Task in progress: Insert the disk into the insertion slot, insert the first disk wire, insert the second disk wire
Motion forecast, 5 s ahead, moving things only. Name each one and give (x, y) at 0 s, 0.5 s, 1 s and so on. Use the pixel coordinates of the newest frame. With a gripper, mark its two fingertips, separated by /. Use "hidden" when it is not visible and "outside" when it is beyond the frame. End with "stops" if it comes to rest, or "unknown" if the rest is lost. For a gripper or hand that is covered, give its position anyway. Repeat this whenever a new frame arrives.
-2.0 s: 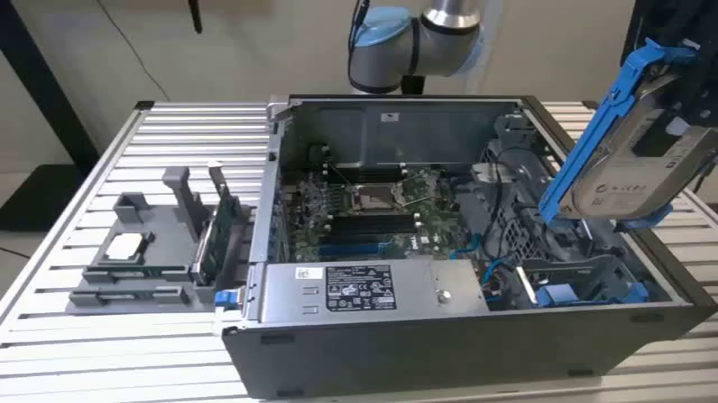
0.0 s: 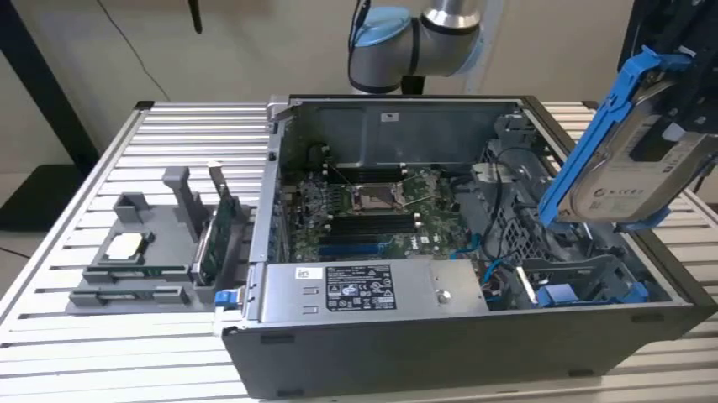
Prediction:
hard disk in blue caddy: (642, 149) (639, 155) (637, 162) (635, 166) (633, 169) (631, 171) (631, 172) (630, 174) (629, 177) (627, 183) (625, 190)
gripper: (624, 139)/(642, 156) (622, 146)/(640, 163) (620, 152)/(638, 170) (618, 157)/(635, 174) (616, 160)/(633, 177) (614, 162)/(631, 180) (614, 163)/(631, 180) (614, 163)/(631, 181) (612, 166)/(628, 184) (613, 172)/(629, 190) (611, 179)/(627, 197)

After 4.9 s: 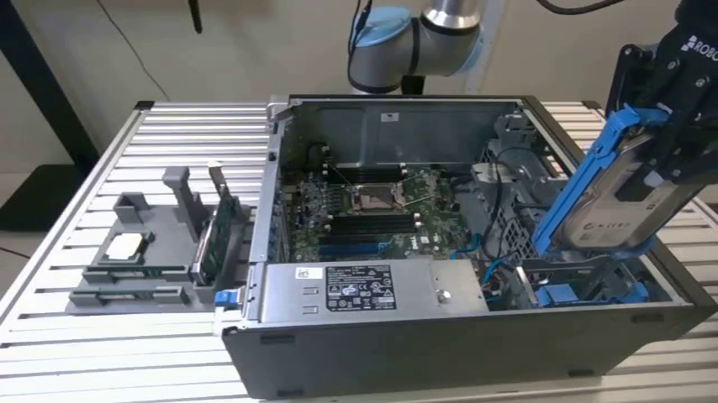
hard disk in blue caddy: (625, 189) (623, 194) (622, 198) (620, 201) (618, 203) (617, 205) (615, 208) (613, 210) (611, 212) stops
gripper: (611, 178)/(628, 196) (610, 184)/(626, 202) (608, 187)/(624, 205) (606, 190)/(622, 208) (605, 192)/(620, 210) (603, 195)/(618, 213) (601, 198)/(616, 216) (599, 201)/(614, 219) (597, 204)/(612, 222) stops

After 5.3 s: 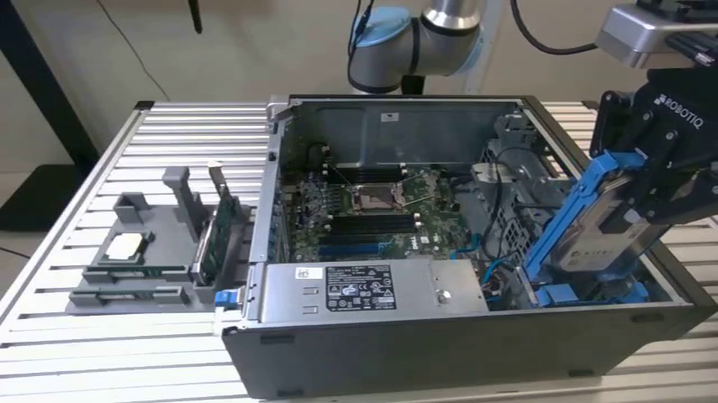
hard disk in blue caddy: (609, 218) (608, 220) (607, 222) (606, 223) (606, 224) (605, 226) (604, 227) (604, 228) (600, 234) (593, 243) (587, 252)
gripper: (597, 210)/(611, 229) (595, 214)/(609, 232) (594, 216)/(608, 234) (592, 217)/(606, 236) (591, 219)/(605, 237) (591, 220)/(605, 238) (591, 220)/(605, 238) (590, 221)/(604, 239) (588, 224)/(601, 242) stops

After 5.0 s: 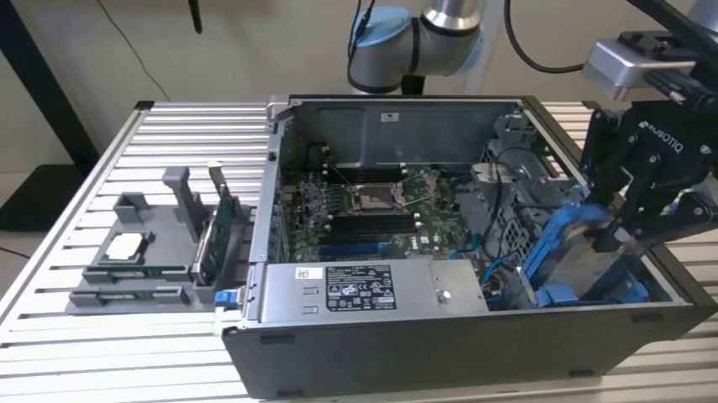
hard disk in blue caddy: (587, 252) (580, 262) (573, 273) (567, 283) (560, 293) stops
gripper: (586, 224)/(602, 245) (584, 219)/(606, 249) (584, 218)/(607, 247) (586, 214)/(608, 243) (579, 207)/(601, 235) (574, 203)/(595, 230) (572, 204)/(593, 231) (570, 206)/(590, 233) (567, 205)/(587, 232) (567, 205)/(585, 231) (566, 206)/(580, 226)

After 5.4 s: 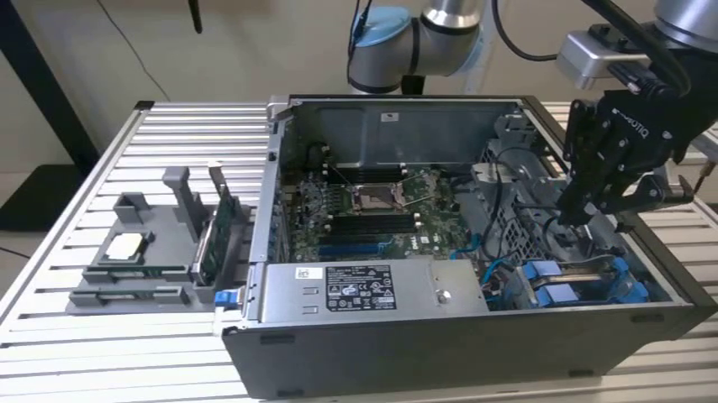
gripper: (566, 205)/(577, 223) (567, 209)/(574, 219) (569, 210)/(573, 217) (569, 211)/(573, 217) (571, 212)/(575, 218) (573, 213)/(577, 220) (574, 215)/(579, 221) (575, 216)/(580, 223) stops

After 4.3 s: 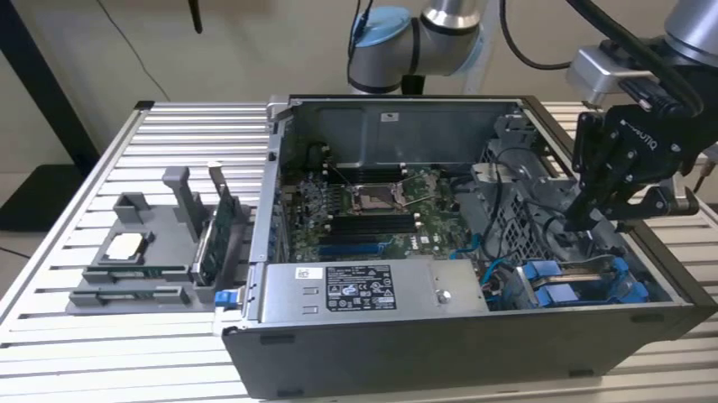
gripper: (576, 219)/(581, 225) (576, 221)/(580, 227) (576, 223)/(581, 230) (579, 227)/(584, 234) (584, 231)/(589, 238) (588, 236)/(593, 243) (591, 239)/(595, 247) (593, 243)/(598, 251) (594, 246)/(599, 253) stops

